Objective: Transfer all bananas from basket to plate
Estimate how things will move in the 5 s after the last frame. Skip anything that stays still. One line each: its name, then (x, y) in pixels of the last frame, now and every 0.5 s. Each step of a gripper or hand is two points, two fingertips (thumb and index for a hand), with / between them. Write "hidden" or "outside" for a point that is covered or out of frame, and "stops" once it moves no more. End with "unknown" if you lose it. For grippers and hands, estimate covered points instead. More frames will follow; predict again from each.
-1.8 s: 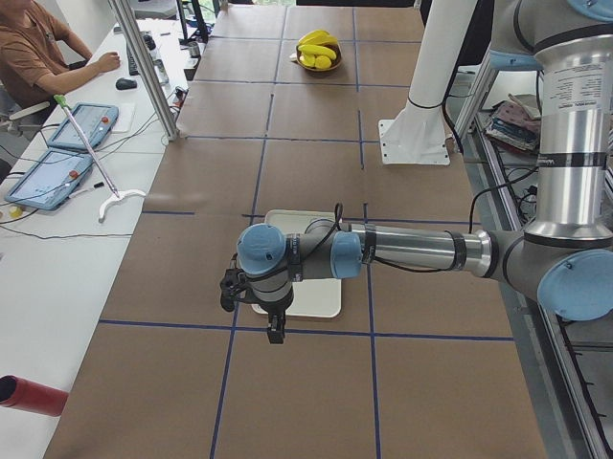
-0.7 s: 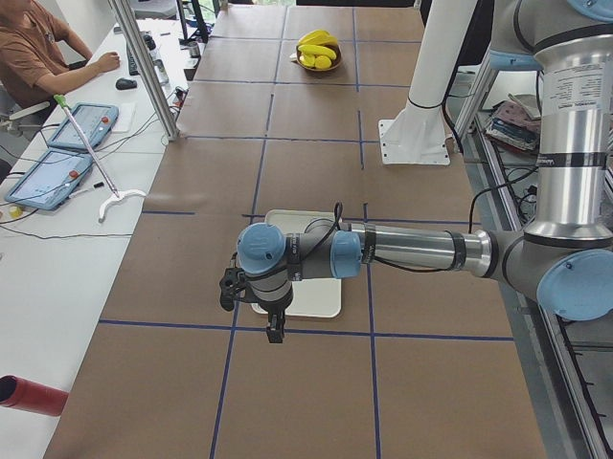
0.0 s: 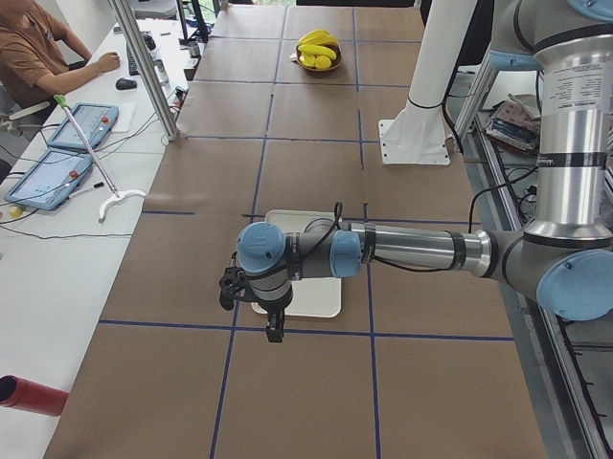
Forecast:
hand on the right: (114, 54)/(120, 57) (112, 53)/(118, 56) (111, 51)/(117, 54) (108, 47)/(114, 49) (105, 42)/(111, 43) stops
hand on the left: (86, 62)/(90, 65) (81, 64)/(85, 67) (76, 65)/(80, 69) (83, 56)/(87, 60) (90, 47)/(93, 52) (94, 42)/(97, 48) stops
robot's left gripper: (279, 334)/(283, 299) (279, 334)/(282, 298) (278, 333)/(282, 298) (278, 333)/(281, 297) (273, 324)/(278, 289) (265, 296)/(275, 264) (266, 280)/(278, 250) (271, 277)/(282, 246) stops
robot's right gripper: (305, 1)/outside (305, 1)/outside (305, 1)/outside (304, 0)/outside outside (299, 3)/outside (302, 10)/(299, 3) (314, 18)/(310, 9) (322, 27)/(318, 17) (325, 37)/(320, 26) (327, 45)/(322, 34)

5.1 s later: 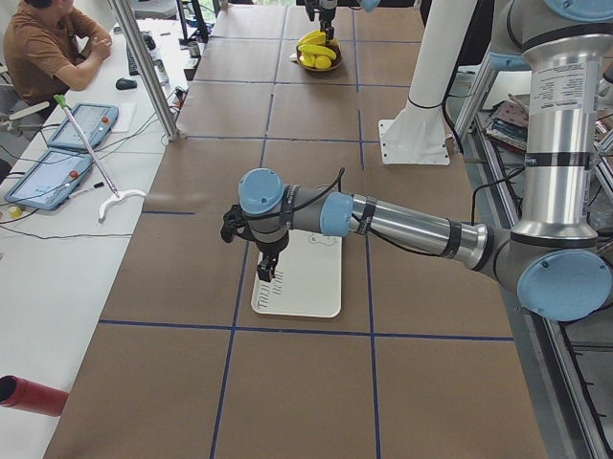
yellow banana: (320, 40) (320, 40) (320, 40) (320, 39) (320, 31) (315, 22) (310, 32) (314, 47) (321, 63) (326, 75) (328, 76)
hand on the left: (94, 42)/(97, 48) (94, 42)/(97, 48) (94, 42)/(97, 48) (94, 42)/(97, 48) (94, 42)/(97, 48) (94, 42)/(97, 48) (94, 42)/(97, 48) (94, 42)/(97, 48) (94, 42)/(97, 48) (96, 41)/(100, 45) (106, 36)/(111, 36)
robot's left gripper: (272, 275)/(283, 245) (273, 272)/(284, 241) (273, 271)/(284, 241) (272, 271)/(283, 240) (272, 270)/(282, 239) (271, 267)/(281, 236) (261, 248)/(269, 217) (256, 201)/(261, 172) (264, 151)/(264, 124) (278, 108)/(272, 82) (299, 89)/(291, 64)
robot's right gripper: (328, 45)/(323, 34) (328, 47)/(323, 37) (327, 48)/(322, 38) (326, 46)/(323, 40) (327, 35)/(325, 29) (323, 25)/(321, 20) (312, 32)/(310, 29) (317, 52)/(316, 51) (325, 68)/(325, 66) (331, 76)/(331, 75) (333, 77)/(332, 76)

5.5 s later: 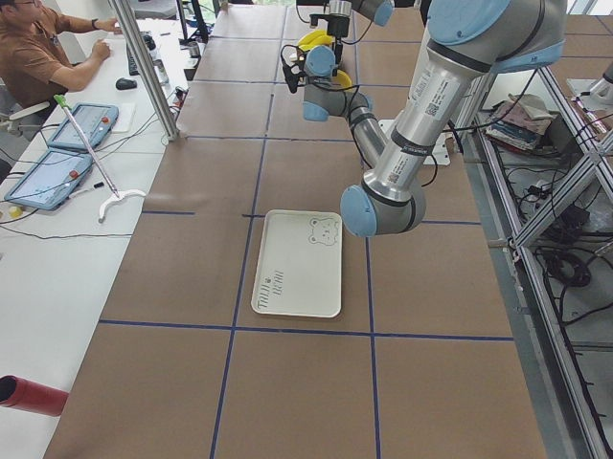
yellow banana: (330, 77) (330, 77) (330, 77) (329, 79) (320, 91) (311, 111) (303, 147) (301, 191) (299, 236) (299, 255) (298, 269)
hand on the right: (101, 41)/(107, 42) (101, 41)/(107, 42) (108, 37)/(115, 39) (115, 33)/(123, 36) (116, 33)/(124, 37) (116, 30)/(123, 34) stops
hand on the left: (115, 31)/(123, 28) (117, 32)/(125, 29) (96, 41)/(102, 43) (78, 50)/(82, 54) (85, 50)/(89, 54) stops
robot's left gripper: (314, 90)/(307, 66) (322, 88)/(315, 65) (322, 83)/(318, 69) (321, 80)/(318, 72) (315, 87)/(313, 78) (303, 113)/(300, 105) (294, 156)/(292, 149) (294, 206)/(292, 198) (291, 246)/(288, 238) (289, 276)/(287, 268) (288, 282)/(286, 275)
robot's right gripper: (332, 76)/(331, 76) (332, 76)/(330, 76) (332, 76)/(330, 76) (333, 74)/(330, 74) (337, 64)/(333, 66) (337, 54)/(333, 56) (327, 54)/(327, 52) (320, 53)/(322, 49) stops

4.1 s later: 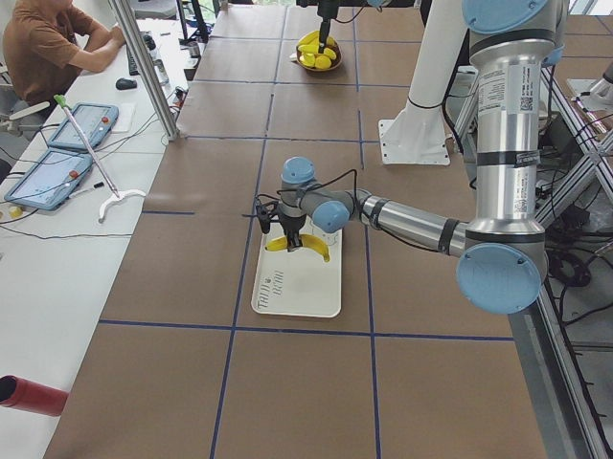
yellow banana: (299, 243) (298, 257) (298, 271) (298, 283) stops
robot's left gripper: (290, 251)/(288, 243) (289, 279)/(287, 271) (288, 283)/(286, 274) (283, 286)/(279, 263) (277, 258)/(275, 234) (275, 234)/(273, 210) (277, 225)/(275, 201) (278, 221)/(275, 198) stops
robot's right gripper: (320, 54)/(322, 49) (320, 54)/(322, 50) (320, 55)/(322, 50) (319, 53)/(321, 48) (317, 51)/(319, 43) (322, 40)/(323, 29) (321, 38)/(322, 26) (318, 48)/(320, 37) (322, 57)/(323, 45) stops

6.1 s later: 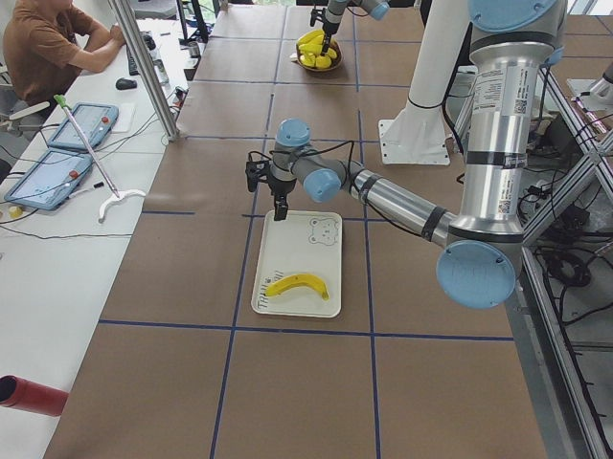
bright yellow banana: (317, 51) (317, 47) (316, 44) (321, 32) (321, 34) (316, 46) (324, 62) (332, 79) (335, 85) stops
robot's left gripper: (277, 219)/(274, 196) (277, 219)/(274, 196) (277, 219)/(274, 195) (277, 218)/(274, 195) (276, 211)/(273, 188) (283, 176)/(278, 153) (284, 142)/(277, 118) (297, 112)/(289, 88) (314, 99)/(308, 75) (323, 96)/(317, 75) (322, 90)/(319, 80)
robot's right gripper: (323, 57)/(324, 48) (321, 54)/(322, 46) (319, 50)/(320, 45) (324, 35)/(324, 30) (319, 35)/(319, 30) (317, 48)/(316, 44) (329, 70)/(329, 68) (334, 82)/(333, 81) stops

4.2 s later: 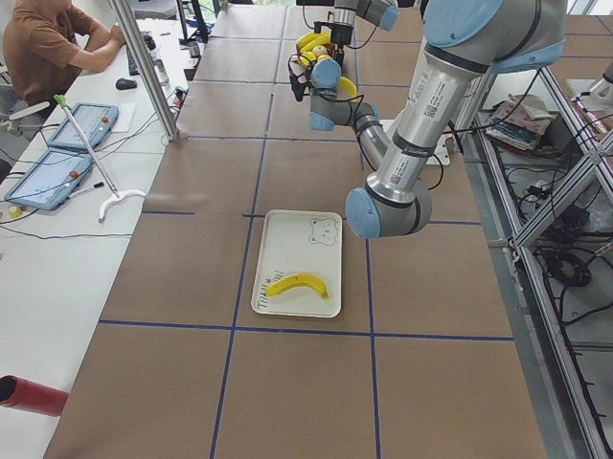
bright yellow banana: (335, 85) (335, 85) (334, 86) (329, 92) (311, 121) (308, 168) (304, 203) (299, 232) (297, 249) (297, 261) (298, 267)
robot's left gripper: (320, 97)/(313, 74) (323, 94)/(319, 76) (322, 89)/(319, 80) (317, 96)/(314, 87) (298, 126)/(296, 117) (292, 172)/(290, 164) (292, 213)/(289, 206) (286, 243)/(283, 236) (282, 260)/(279, 253) (284, 263)/(278, 250) (287, 236)/(281, 218)
robot's right gripper: (333, 83)/(332, 82) (333, 82)/(332, 82) (333, 81)/(332, 81) (337, 70)/(335, 70) (338, 60)/(337, 59) (331, 55)/(332, 51) (326, 54)/(328, 48) (326, 54)/(328, 48) (326, 54)/(328, 49) (325, 54)/(327, 47) (323, 47)/(324, 38)

